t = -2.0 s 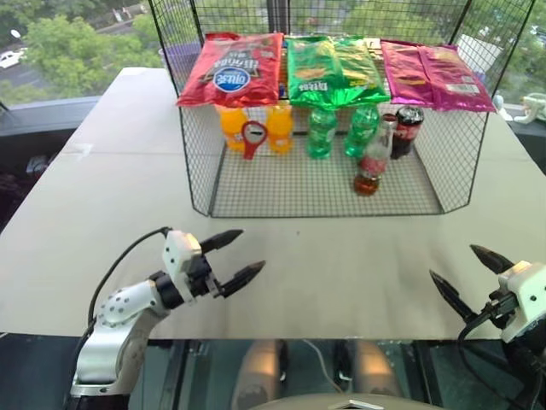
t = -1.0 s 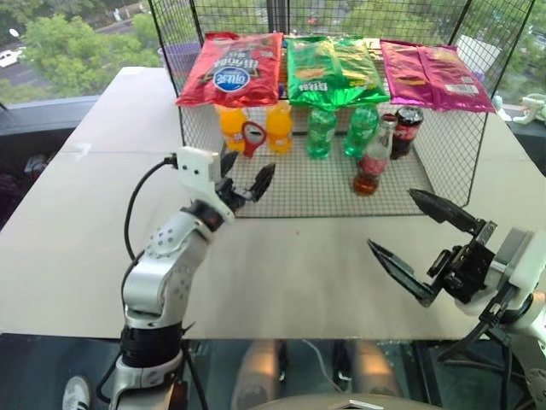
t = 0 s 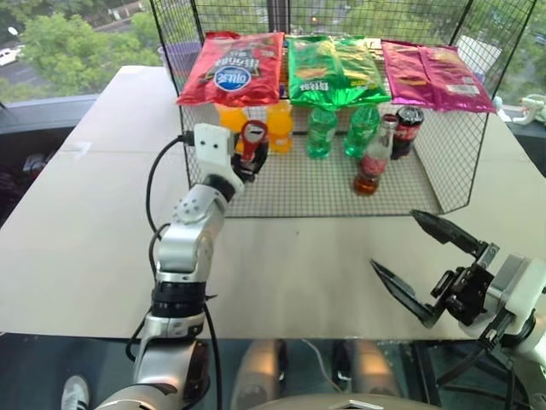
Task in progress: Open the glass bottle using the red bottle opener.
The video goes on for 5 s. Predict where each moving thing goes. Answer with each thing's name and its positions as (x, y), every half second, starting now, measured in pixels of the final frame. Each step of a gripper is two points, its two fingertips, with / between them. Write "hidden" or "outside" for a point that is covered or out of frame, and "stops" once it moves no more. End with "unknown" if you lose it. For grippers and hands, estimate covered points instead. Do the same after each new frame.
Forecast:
red bottle opener: (253, 138) (253, 135) (253, 139) (281, 154) (307, 163) (313, 161) (314, 162) (311, 166) (354, 161) (428, 160) (450, 166)
red metal bottle cap: (389, 119) (389, 119) (389, 119) (389, 119) (389, 119) (389, 119) (389, 119) (389, 119) (393, 119) (399, 120) (403, 120)
left gripper: (239, 134)/(267, 141) (250, 133)/(257, 136) (253, 137)/(257, 139) (281, 152)/(284, 155) (306, 160)/(309, 164) (312, 159)/(315, 162) (313, 161)/(316, 166) (311, 166)/(314, 169) (313, 162)/(320, 177) (345, 153)/(365, 181) (367, 145)/(393, 170)
right gripper: (370, 260)/(410, 211) (372, 260)/(414, 213) (369, 254)/(409, 208) (349, 234)/(383, 205) (314, 204)/(338, 190) (305, 185)/(327, 179) (301, 191)/(327, 183) (302, 193)/(319, 188) (340, 185)/(353, 183) (404, 182)/(420, 181) (422, 188)/(436, 188)

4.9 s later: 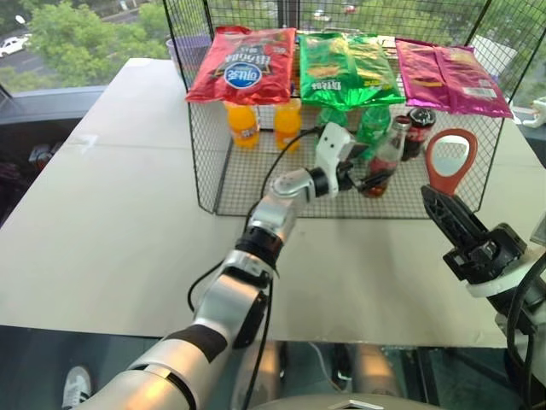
red bottle opener: (450, 165) (450, 170) (452, 168) (454, 169) (455, 169) (448, 171) (423, 178) (399, 186) (390, 191) (388, 198) (385, 198)
glass cola bottle: (385, 161) (386, 161) (386, 161) (389, 163) (392, 166) (358, 180) (322, 207) (317, 222) stops
red metal bottle cap: (403, 120) (404, 120) (404, 120) (405, 122) (405, 123) (364, 140) (324, 170) (322, 187) stops
left gripper: (369, 146)/(394, 172) (363, 140)/(388, 164) (381, 141)/(408, 165) (385, 145)/(408, 166) (388, 148)/(408, 167) (355, 163)/(371, 183) (319, 189)/(334, 213) (311, 202)/(324, 233) (310, 199)/(320, 236) (309, 193)/(315, 231) (316, 190)/(321, 228)
right gripper: (421, 187)/(436, 187) (422, 191)/(438, 191) (423, 190)/(438, 190) (425, 190)/(440, 191) (426, 190)/(441, 191) (421, 193)/(436, 193) (402, 199)/(417, 198) (384, 207)/(399, 205) (377, 212)/(392, 210) (376, 217)/(391, 216) (374, 217)/(389, 215)

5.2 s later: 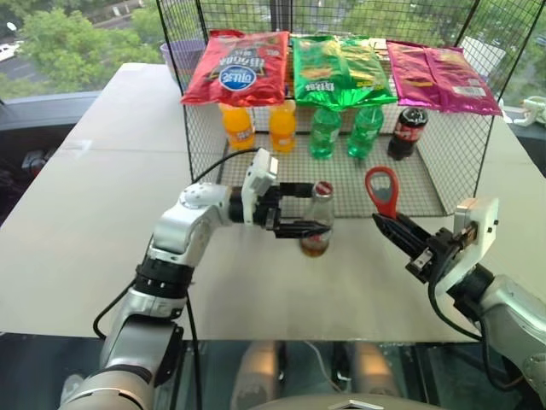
red bottle opener: (383, 194) (377, 186) (351, 192) (343, 192) (337, 194) (326, 192) (332, 194) (339, 184) (364, 183) (392, 205) (387, 223)
red metal bottle cap: (323, 188) (326, 190) (327, 189) (325, 188) (322, 188) (316, 185) (321, 189) (321, 183) (317, 177) hidden hidden
left gripper: (324, 190)/(331, 228) (328, 200)/(334, 225) (328, 200)/(334, 225) (327, 200)/(333, 225) stops
right gripper: (372, 214)/(388, 211) (370, 207)/(386, 202) (354, 202)/(362, 195) (350, 202)/(356, 191) (348, 203)/(352, 190) (337, 200)/(342, 186) (346, 200)/(351, 186) (356, 185)/(357, 172) (375, 190)/(378, 179) (393, 218)/(404, 208) (383, 230)/(405, 214)

